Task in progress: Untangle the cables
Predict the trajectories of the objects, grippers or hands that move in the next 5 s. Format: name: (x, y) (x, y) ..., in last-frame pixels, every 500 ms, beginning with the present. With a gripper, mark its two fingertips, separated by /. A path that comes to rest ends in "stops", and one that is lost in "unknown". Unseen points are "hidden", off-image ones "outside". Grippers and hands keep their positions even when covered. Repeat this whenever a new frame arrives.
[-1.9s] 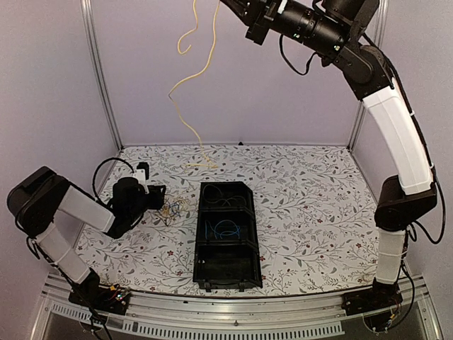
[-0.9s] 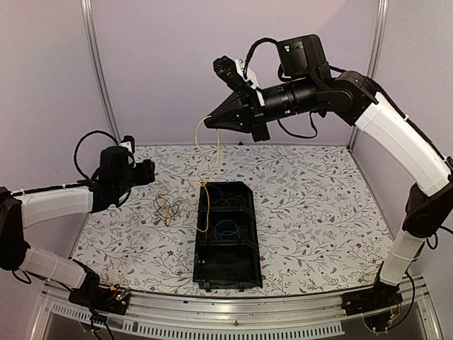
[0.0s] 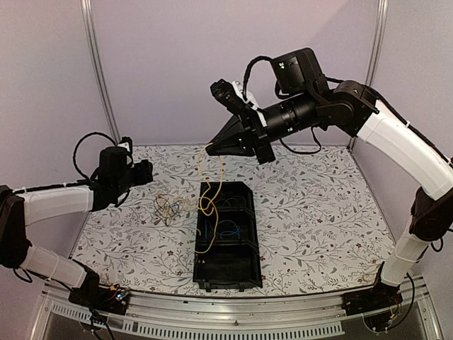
yellow cable: (209, 196) (216, 218) (221, 251) (221, 258) (221, 260) (222, 258) (222, 258) (222, 258) (222, 260) (221, 265) (223, 265)
robot's left gripper: (133, 169)/(150, 165) (132, 170)/(150, 167) (133, 172)/(150, 168) (134, 174)/(151, 171) (135, 174)/(152, 171) (136, 174)/(153, 171) (136, 174)/(153, 171) (136, 178)/(152, 175) (136, 181)/(152, 177) (136, 181)/(152, 178) (142, 191)/(155, 188)
robot's right gripper: (207, 152)/(207, 152) (209, 175)/(209, 175) (220, 233)/(220, 233) (217, 249)/(217, 249) (222, 260)/(221, 253) (221, 240)/(219, 230) (212, 237)/(209, 227) (212, 243)/(211, 238) (210, 242)/(210, 242) (217, 268)/(217, 268) (220, 253)/(219, 244)

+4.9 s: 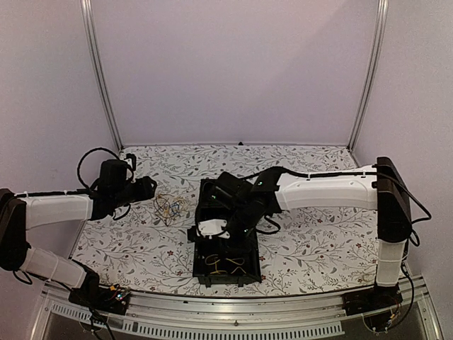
yellow cable: (168, 207) (168, 207) (168, 198) (160, 170) (159, 168) (138, 115) (142, 115) (181, 142) (205, 159) (231, 198) (239, 229)
thin pale yellow cable: (167, 211) (167, 211) (169, 206) (161, 184) (165, 202) (168, 212) stops
blue cable: (173, 209) (173, 209) (173, 208) (166, 188) (170, 208) (175, 216) stops
thin black cable: (166, 212) (166, 212) (168, 207) (161, 182) (164, 202) (167, 214) stops
robot's left gripper: (141, 187)/(155, 184) (151, 202)/(162, 198) (159, 184)/(159, 184) (151, 148)/(151, 148) (149, 137)/(149, 137) (120, 71)/(120, 71) (130, 78)/(130, 78) (153, 103)/(153, 103) (193, 133)/(193, 133) (231, 174)/(231, 174) (232, 216)/(232, 216)
robot's right gripper: (220, 258)/(219, 250) (232, 213)/(232, 205) (221, 203)/(222, 189) (172, 168)/(178, 145) (151, 174)/(156, 162) (140, 141)/(140, 141) (151, 160)/(153, 155) (228, 203)/(230, 190) (281, 206)/(286, 195) (294, 201)/(301, 192) (295, 201)/(302, 192)

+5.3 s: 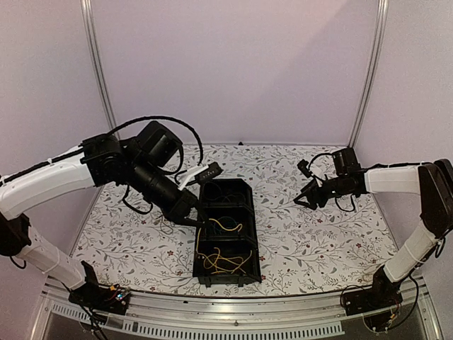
yellow cable: (221, 249) (225, 257) stops
yellow cable: (183, 203) (183, 203) (183, 203) (183, 203) (183, 203) (183, 203) (183, 203) (183, 203) (182, 205) (181, 199) (181, 171)
robot's left gripper: (209, 226)/(209, 226) (214, 243)/(214, 243) (222, 255)/(222, 255) (213, 241)/(218, 251) (169, 185)/(179, 189) (167, 187)/(176, 188) (174, 192)/(181, 193) (176, 200)/(176, 200) (169, 180)/(177, 182) (172, 204)/(177, 206) (173, 185)/(173, 185)
robot's right gripper: (295, 201)/(302, 192) (295, 202)/(302, 193) (295, 205)/(301, 196) (295, 207)/(301, 199) (295, 208)/(301, 199) (295, 209)/(301, 200) (295, 210)/(301, 201) (294, 212)/(300, 204) stops

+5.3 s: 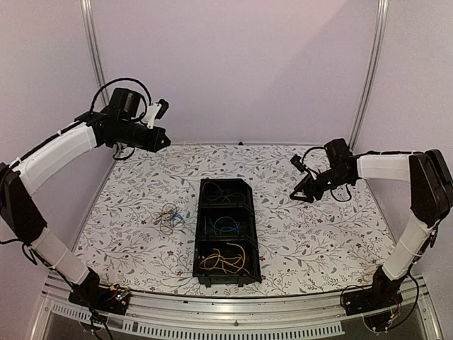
yellow cable: (181, 156) (207, 150) (242, 203) (232, 251) (227, 259) stops
thin pale yellow cable: (166, 217) (166, 217) (166, 217) (166, 217) (166, 217) (166, 217) (166, 217) (166, 217) (166, 217) (166, 217) (166, 204)
blue cable: (176, 217) (176, 217) (176, 217) (176, 217) (176, 217) (176, 217) (176, 217) (176, 217) (176, 217) (176, 217) (175, 204)
thin black cable: (168, 219) (168, 219) (168, 219) (168, 219) (168, 219) (168, 219) (168, 219) (168, 219) (168, 219) (168, 219) (168, 205)
robot's left gripper: (169, 144)/(169, 144) (189, 126)/(189, 126) (232, 180)/(232, 180) (224, 236)/(224, 236) (199, 247)/(199, 247) (227, 253)/(227, 253) (225, 241)/(228, 250) (173, 193)/(183, 200) (153, 209)/(162, 208) (164, 213)/(172, 211) (172, 207)/(172, 207)
robot's right gripper: (291, 197)/(295, 190) (242, 127)/(244, 112) (283, 152)/(289, 144) (298, 175)/(305, 166) (298, 176)/(304, 167) (298, 181)/(304, 171) (297, 181)/(304, 172) (297, 181)/(303, 172) (297, 184)/(303, 175) stops

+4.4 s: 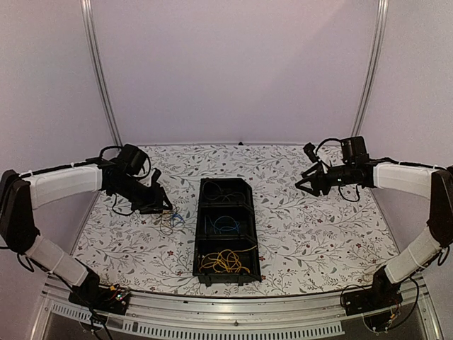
thin pale yellow cable: (166, 217) (166, 217) (162, 121) (167, 135) (171, 151) (171, 157) (151, 130) (117, 101) (158, 123) (175, 136) (178, 128)
blue cable: (176, 217) (176, 217) (167, 118) (171, 140) (175, 162) (174, 180) (164, 187) (152, 216) (149, 222) stops
thin black cable: (168, 219) (168, 220) (168, 116) (173, 139) (178, 163) (181, 182) (172, 200) (164, 219) (163, 222) stops
robot's left gripper: (163, 211)/(172, 209) (172, 212)/(172, 212) (147, 113)/(147, 113) (157, 125)/(157, 125) (159, 139)/(159, 139) (163, 137)/(163, 137) (116, 47)/(116, 47) (83, 27)/(83, 27) (137, 91)/(137, 91) (151, 95)/(151, 95) (157, 93)/(157, 93)
robot's right gripper: (296, 185)/(302, 176) (296, 186)/(302, 177) (241, 125)/(245, 110) (172, 132)/(179, 117) (165, 146)/(173, 136) (159, 163)/(165, 151) (163, 180)/(164, 177) (166, 190)/(170, 183) (195, 152)/(196, 134) (204, 177)/(206, 162) (199, 170)/(204, 155)

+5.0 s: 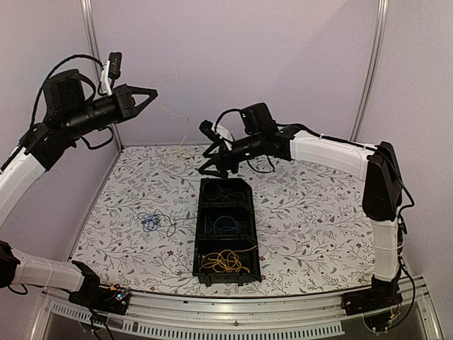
thin pale yellow cable: (178, 127) (180, 138) (180, 136) (182, 135) (173, 109) (75, 86) (184, 106) (210, 131) (220, 127) (215, 119) (223, 124)
robot's left gripper: (156, 93)/(156, 93) (159, 93)/(159, 93) (161, 93)/(161, 93) (163, 92)/(163, 92) (132, 35)/(132, 35) (99, 17)/(99, 17) (151, 59)/(151, 59) (194, 76)/(194, 76) (187, 42)/(187, 42) (182, 47)/(182, 47) (174, 74)/(174, 74)
robot's right gripper: (200, 172)/(205, 156) (195, 177)/(197, 164) (202, 186)/(202, 173) (199, 179)/(199, 175) (219, 183)/(219, 183) (269, 174)/(269, 174) (258, 147)/(263, 138) (224, 120)/(228, 103) (209, 156)/(209, 156) (220, 156)/(220, 156) (224, 170)/(224, 170)

